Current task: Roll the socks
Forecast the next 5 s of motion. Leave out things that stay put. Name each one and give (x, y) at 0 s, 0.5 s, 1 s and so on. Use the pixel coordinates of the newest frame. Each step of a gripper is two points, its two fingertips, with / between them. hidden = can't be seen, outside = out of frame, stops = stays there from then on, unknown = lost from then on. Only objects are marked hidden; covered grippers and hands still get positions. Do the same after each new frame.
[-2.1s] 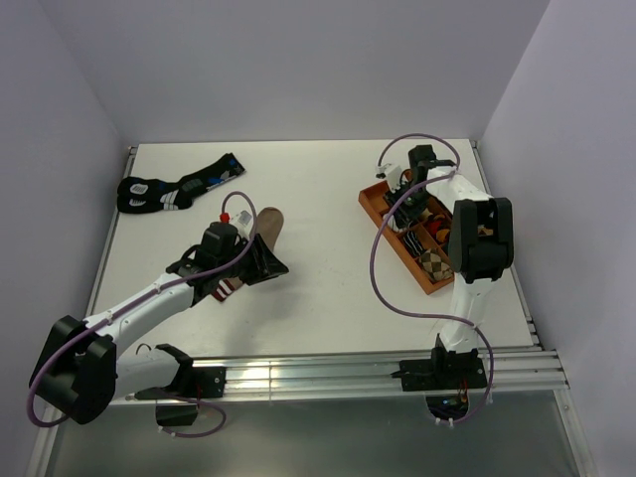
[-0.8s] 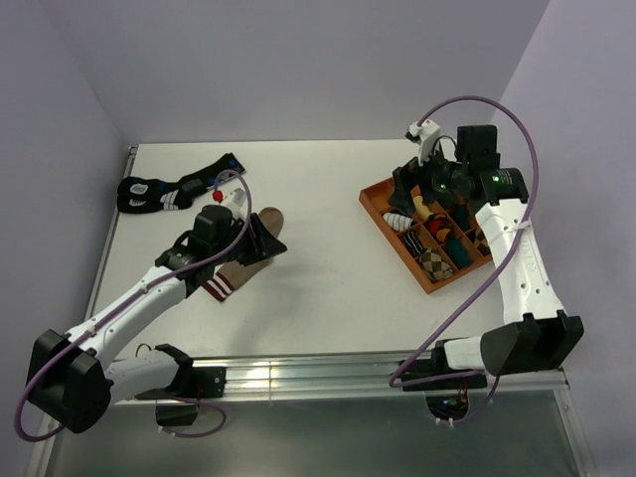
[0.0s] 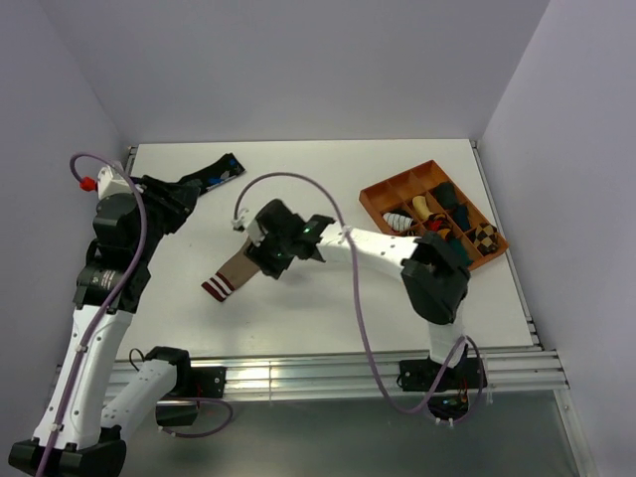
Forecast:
brown sock with striped cuff: (248, 257) (248, 257) (248, 257) (248, 257) (251, 257) (271, 256) (287, 266) (296, 276) stops
robot's left gripper: (187, 197)/(196, 187) (181, 199)/(190, 189) (181, 202)/(190, 192) (184, 205)/(194, 195) (188, 209)/(198, 200) (198, 217)/(207, 208) (219, 248)/(225, 242) (260, 284)/(264, 282) (277, 288)/(282, 288) (289, 303)/(295, 305) (293, 305)/(299, 307)
robot's right gripper: (265, 272)/(274, 258) (216, 272)/(224, 258) (210, 295)/(217, 281) (204, 296)/(211, 282) (214, 294)/(217, 286) (256, 299)/(257, 296) (296, 311)/(296, 309) (303, 322)/(303, 321) (302, 320)/(302, 319) stops

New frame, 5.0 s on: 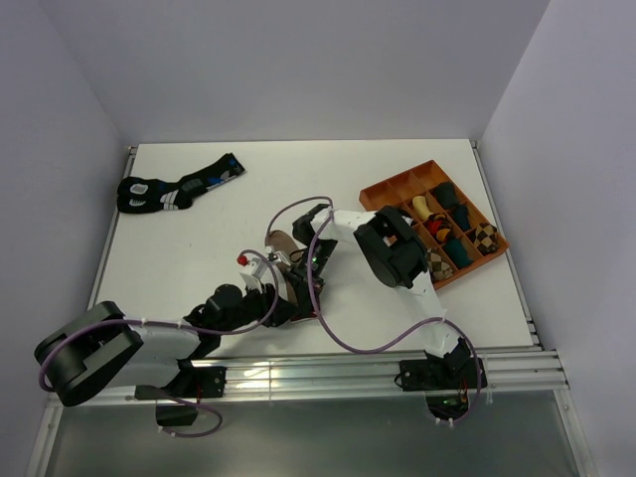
robot's left gripper: (293, 305)/(299, 308) (290, 310)/(297, 312) (295, 308)/(301, 310) (293, 311)/(299, 313) (294, 309)/(300, 311) (298, 309)/(298, 309) (296, 312)/(296, 312) (301, 312)/(301, 312) (301, 316)/(301, 316) (307, 316)/(307, 316) (309, 319)/(309, 319)
robot's right gripper: (303, 316)/(304, 316) (303, 316)/(304, 315) (304, 316)/(304, 316) (304, 314)/(305, 314) (305, 314)/(305, 313) (304, 313)/(304, 313) (301, 303)/(305, 296) (316, 270)/(321, 264) (332, 262)/(335, 254) (328, 316)/(326, 305) (326, 333)/(322, 322)

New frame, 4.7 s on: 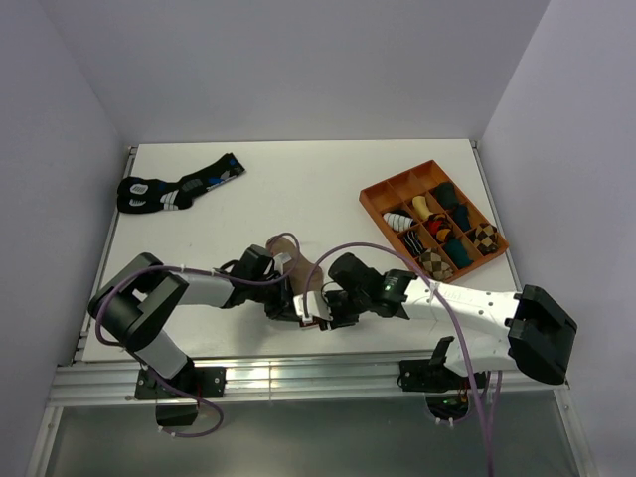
robot's left gripper: (307, 319)/(307, 319) (309, 318)/(309, 318) (309, 317)/(309, 317) (309, 317)/(309, 317) (302, 318)/(306, 315) (288, 302)/(293, 299) (288, 295)/(293, 294) (300, 294)/(306, 295) (307, 303)/(313, 304) (303, 302)/(308, 303) (304, 303)/(306, 303)
robot's right gripper: (327, 323)/(324, 312) (325, 335)/(321, 326) (319, 326)/(315, 317) (318, 326)/(315, 318) (312, 319)/(311, 317) (316, 311)/(316, 309) (314, 308)/(314, 307) stops

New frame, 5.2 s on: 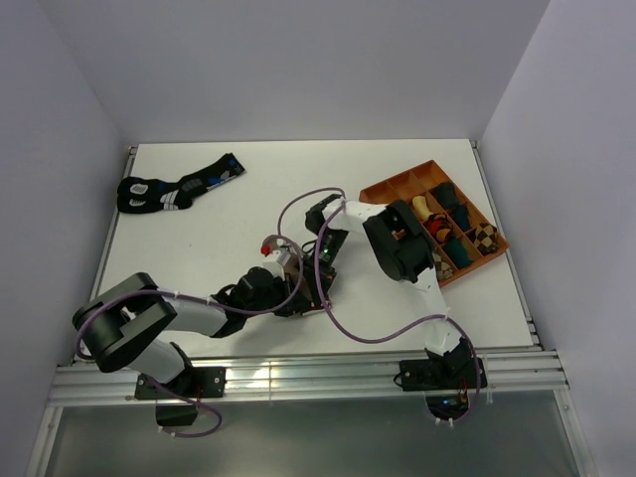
robot's left gripper: (310, 303)/(310, 303) (309, 306)/(309, 306) (303, 310)/(303, 310) (302, 314)/(302, 314) (302, 316)/(302, 316) (301, 318)/(301, 318) (298, 318)/(298, 318) (287, 306)/(292, 303) (274, 306)/(279, 303) (280, 303)/(285, 302) (293, 301)/(297, 302)
robot's right gripper: (315, 307)/(316, 306) (311, 289)/(313, 283) (324, 279)/(327, 270) (330, 307)/(329, 293) (319, 323)/(315, 308) (318, 329)/(313, 316) (310, 322)/(309, 319) (310, 317)/(310, 315) stops

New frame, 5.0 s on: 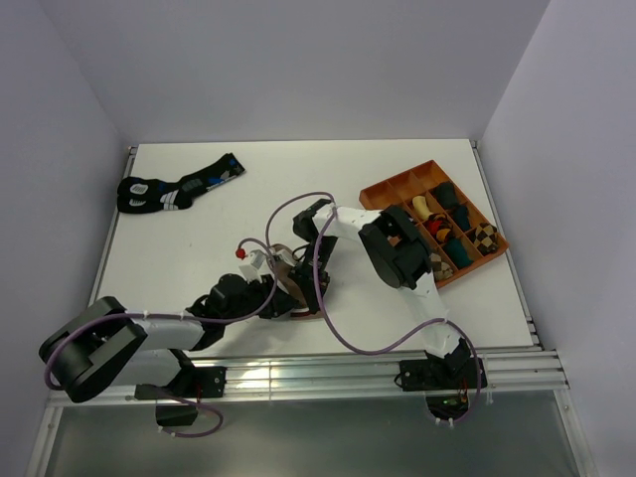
robot's left gripper: (294, 301)/(298, 301) (299, 302)/(304, 302) (301, 306)/(305, 306) (303, 308)/(308, 309) (306, 308)/(308, 309) (309, 308)/(310, 309) (307, 311)/(308, 311) (300, 310)/(301, 310) (302, 311)/(303, 310) stops
robot's right gripper: (313, 313)/(313, 312) (314, 313)/(314, 312) (315, 312)/(315, 311) (315, 311)/(316, 310) (316, 310)/(316, 309) (315, 304)/(320, 298) (323, 279)/(329, 270) (331, 272)/(336, 262) (324, 306)/(323, 292) (318, 318)/(316, 303) (314, 320)/(311, 307)

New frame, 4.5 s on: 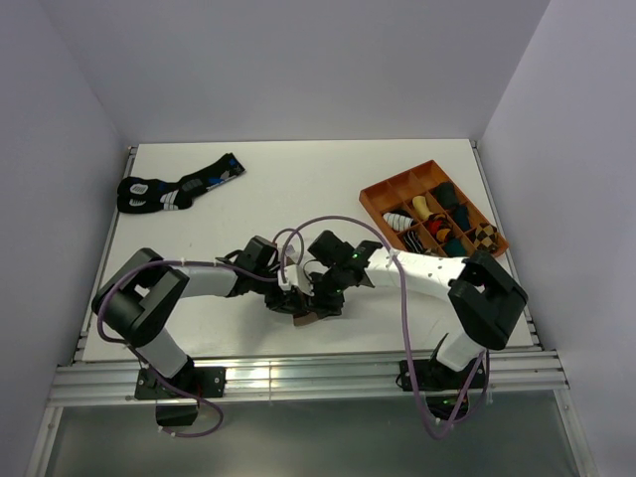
robot's left gripper: (305, 312)/(305, 312) (306, 312)/(307, 312) (306, 312)/(307, 312) (301, 310)/(303, 308) (292, 305)/(295, 303) (291, 297)/(297, 295) (302, 296)/(309, 298) (306, 303)/(314, 305) (309, 305)/(314, 307) (316, 305)/(316, 305) (318, 309)/(318, 309)
robot's right gripper: (318, 318)/(316, 303) (314, 320)/(311, 306) (316, 320)/(315, 313) (316, 315)/(316, 312) (320, 312)/(321, 310) (321, 310)/(322, 308) (321, 310)/(322, 308) (321, 309)/(322, 308) (322, 309)/(323, 308) (320, 306)/(325, 298) (325, 284)/(332, 272)

